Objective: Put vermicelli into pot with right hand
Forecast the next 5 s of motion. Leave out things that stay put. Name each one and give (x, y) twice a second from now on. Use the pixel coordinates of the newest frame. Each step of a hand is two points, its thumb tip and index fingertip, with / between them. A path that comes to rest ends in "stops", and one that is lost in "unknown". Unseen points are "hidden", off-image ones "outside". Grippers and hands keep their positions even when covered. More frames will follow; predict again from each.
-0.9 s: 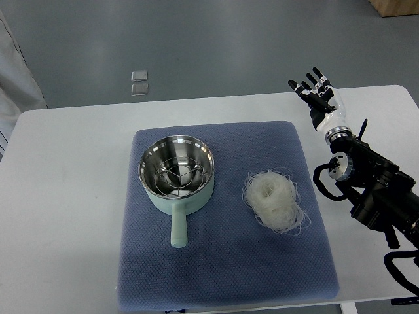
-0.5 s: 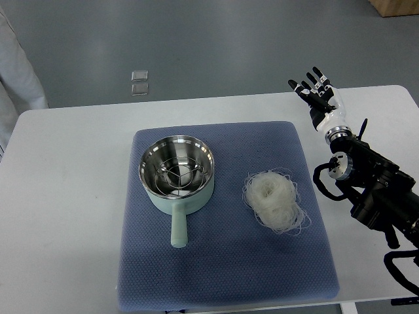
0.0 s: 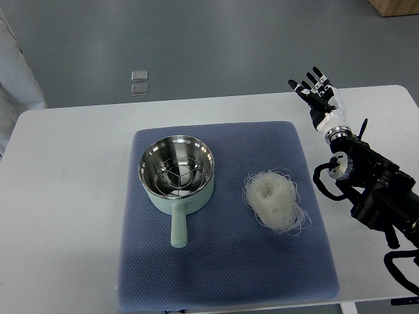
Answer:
white vermicelli bundle: (274, 200) (274, 200) (274, 200) (274, 200) (274, 200) (274, 200) (274, 200) (273, 201) (272, 203) (272, 206) (264, 193)
black and white robot hand: (289, 82)/(314, 68) (291, 80)/(317, 66) (295, 77)/(319, 62) (307, 67)/(331, 35) (304, 117)/(289, 71) (305, 170)/(265, 134) (298, 195)/(252, 166) (294, 210)/(248, 184) (285, 215)/(242, 191) (276, 213)/(247, 199) (262, 189)/(242, 177)

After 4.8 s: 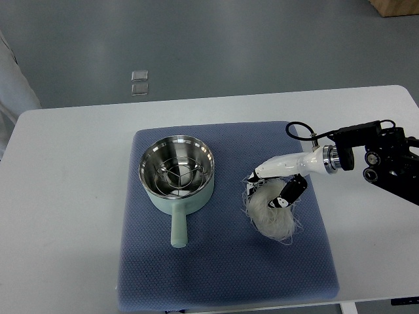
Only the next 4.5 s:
white vermicelli bundle: (271, 209) (251, 161) (231, 117) (194, 140) (171, 162) (175, 171) stops
black and white robot hand: (268, 205)/(249, 195) (249, 154)/(229, 141) (231, 107)/(210, 91) (193, 130)/(173, 113) (172, 150)/(147, 128) (175, 152)/(142, 118) (186, 115)/(167, 71) (222, 49)/(238, 9) (273, 60)/(295, 42) (290, 75)/(312, 61)

